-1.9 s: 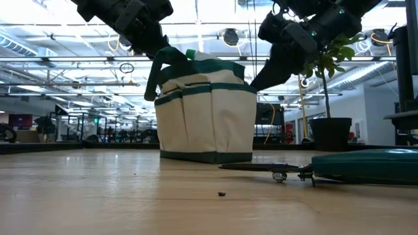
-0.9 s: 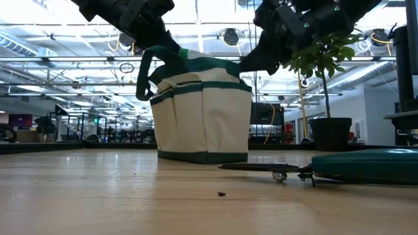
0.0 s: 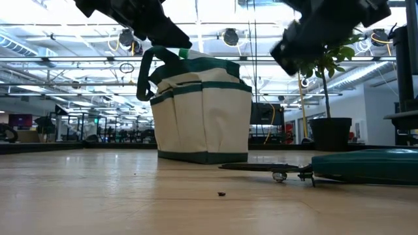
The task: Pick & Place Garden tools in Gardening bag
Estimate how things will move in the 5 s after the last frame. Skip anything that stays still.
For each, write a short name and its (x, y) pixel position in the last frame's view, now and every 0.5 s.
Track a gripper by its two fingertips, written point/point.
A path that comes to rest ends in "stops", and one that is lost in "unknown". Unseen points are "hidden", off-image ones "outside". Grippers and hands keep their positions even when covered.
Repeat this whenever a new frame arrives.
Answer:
green-handled pruning shears: (330, 168) (330, 168) (330, 168) (332, 169) (331, 156) (303, 89) (258, 39) (254, 48) (240, 69) (230, 75) (222, 69)
beige and green gardening bag: (200, 110) (200, 110) (200, 110) (200, 110) (200, 110) (200, 110) (200, 110) (200, 110) (201, 110) (199, 111) (190, 109)
robot's left gripper: (192, 45)/(189, 40) (191, 43)/(188, 38) (191, 43)/(188, 38) (191, 44)/(187, 38) (191, 44)/(187, 39) (191, 44)/(187, 39) (190, 43)/(188, 38) (173, 36)/(173, 34) (160, 52)/(159, 49) (160, 50)/(160, 47) (164, 45)/(165, 40)
robot's right gripper: (286, 45)/(277, 54) (342, 97)/(311, 119) (371, 145)/(337, 152) (384, 189)/(347, 187) (366, 185)/(358, 184) (312, 94)/(307, 95) (263, 40)/(260, 39) (237, 58)/(234, 56) (203, 70)/(199, 67) (200, 78)/(191, 71) (206, 60)/(199, 48)

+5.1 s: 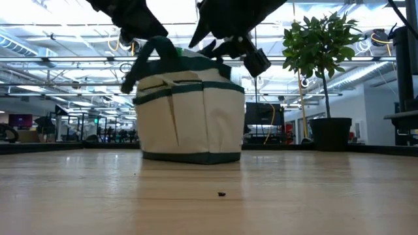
beige and green gardening bag: (188, 108) (185, 108) (185, 108) (182, 107) (178, 107) stops
robot's left gripper: (167, 41)/(167, 35) (188, 31)/(188, 22) (195, 61)/(196, 54) (178, 38)/(178, 29) (171, 55)/(171, 49) (173, 58)/(172, 53) (169, 69)/(168, 64) (184, 66)/(183, 60) (183, 73)/(182, 71) (169, 73)/(168, 71) (149, 109)/(149, 109)
robot's right gripper: (202, 62)/(194, 50) (198, 66)/(191, 55) (202, 79)/(195, 68) (199, 73)/(193, 62) (181, 61)/(179, 49) (179, 50)/(180, 43) (196, 21)/(197, 16) (223, 16)/(223, 13) (225, 19)/(225, 17) (225, 20)/(225, 17) (227, 22)/(226, 20)

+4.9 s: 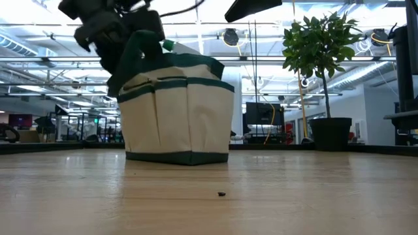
beige and green gardening bag: (175, 106) (175, 106) (175, 106) (175, 106) (164, 106) (154, 106) (150, 106) (150, 106) (150, 106) (150, 106) (154, 107)
robot's left gripper: (151, 101)/(151, 100) (151, 85)/(151, 85) (183, 42)/(183, 39) (209, 71)/(209, 67) (202, 78)/(202, 78) (185, 76)/(185, 76) (162, 81)/(162, 80) (172, 58)/(171, 54) (179, 52)/(179, 48) (180, 55)/(180, 51) (177, 58)/(177, 55)
robot's right gripper: (227, 22)/(227, 20) (227, 25)/(227, 23) (244, 88)/(244, 83) (236, 100)/(238, 96) (231, 99)/(231, 97) (230, 98)/(231, 96) (229, 95)/(230, 95) (226, 95)/(225, 95) (219, 111)/(218, 111) (202, 122)/(203, 119) (204, 118)/(204, 118)

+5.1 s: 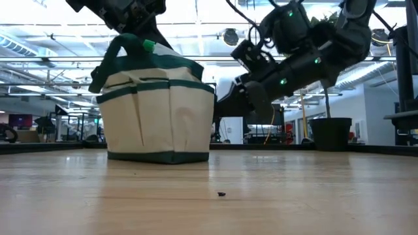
beige and green gardening bag: (155, 107) (170, 108) (189, 107) (198, 107) (201, 108) (202, 108) (202, 107) (202, 107) (200, 107) (197, 107) (190, 107)
robot's left gripper: (176, 59)/(176, 56) (176, 60)/(176, 57) (190, 36)/(189, 31) (205, 51)/(204, 47) (216, 52)/(215, 43) (228, 63)/(230, 57) (229, 58)/(229, 57) (231, 48)/(231, 47) (229, 54)/(229, 53) (220, 79)/(220, 78) (213, 92)/(213, 91)
robot's right gripper: (206, 116)/(206, 116) (228, 82)/(228, 82) (225, 51)/(225, 51) (230, 60)/(230, 60) (231, 66)/(231, 65) (231, 66)/(231, 65) (237, 71)/(237, 71) (237, 73)/(237, 73) (244, 80)/(244, 80) (233, 64)/(233, 64) (227, 63)/(227, 63)

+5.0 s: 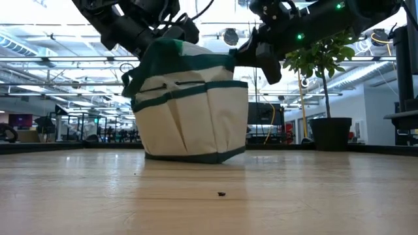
robot's left gripper: (212, 93)/(213, 91) (210, 53)/(211, 46) (163, 47)/(158, 37) (146, 74)/(138, 69) (157, 77)/(153, 74) (181, 70)/(179, 70) (165, 33)/(161, 29) (156, 36)/(151, 31) (128, 38)/(123, 34) (105, 19)/(104, 18) (94, 10)/(94, 10)
robot's right gripper: (227, 63)/(227, 62) (230, 73)/(230, 73) (231, 74)/(231, 74) (235, 86)/(237, 82) (230, 88)/(230, 87) (233, 88)/(232, 89) (234, 84)/(232, 83) (248, 85)/(244, 82) (268, 46)/(266, 46) (285, 14)/(284, 15) (300, 4)/(300, 5)

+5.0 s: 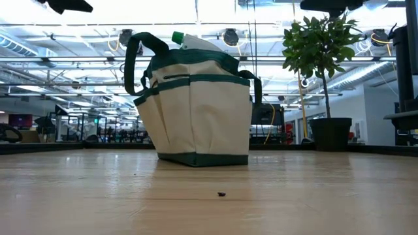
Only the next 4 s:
robot's left gripper: (94, 10)/(94, 10) (92, 31)/(91, 31) (83, 23)/(83, 23) (92, 37)/(92, 36) (97, 43)/(97, 43) (97, 41)/(97, 41) (96, 39)/(96, 39) (98, 42)/(98, 42) (102, 56)/(102, 55)
robot's right gripper: (300, 4)/(300, 5) (310, 20)/(310, 20) (325, 22)/(325, 22) (330, 27)/(330, 27) (329, 41)/(329, 41) (330, 42)/(330, 42) (332, 39)/(332, 39) (334, 47)/(334, 47) (331, 51)/(331, 51)

